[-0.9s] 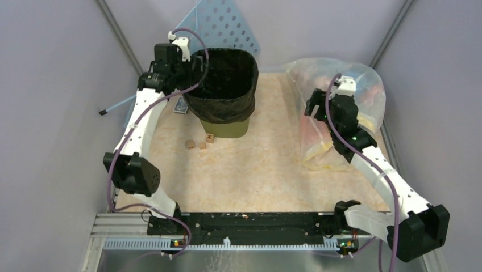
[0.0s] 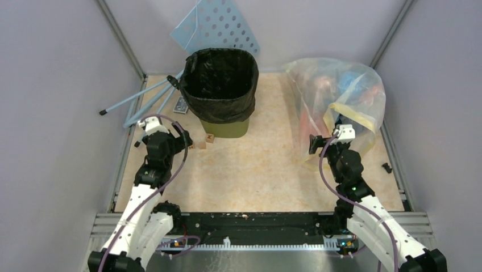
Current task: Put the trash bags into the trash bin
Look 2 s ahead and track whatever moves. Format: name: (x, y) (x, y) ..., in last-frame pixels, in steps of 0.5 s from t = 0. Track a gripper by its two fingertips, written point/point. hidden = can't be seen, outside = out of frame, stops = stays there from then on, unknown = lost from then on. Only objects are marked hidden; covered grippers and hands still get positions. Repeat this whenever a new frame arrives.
robot's left gripper: (168, 141)/(187, 132) (174, 136)/(193, 130) (173, 138)/(193, 135) (179, 134)/(198, 135) (178, 132)/(197, 133)
robot's right gripper: (312, 134)/(332, 132) (318, 136)/(338, 135) (327, 131)/(348, 134) stops

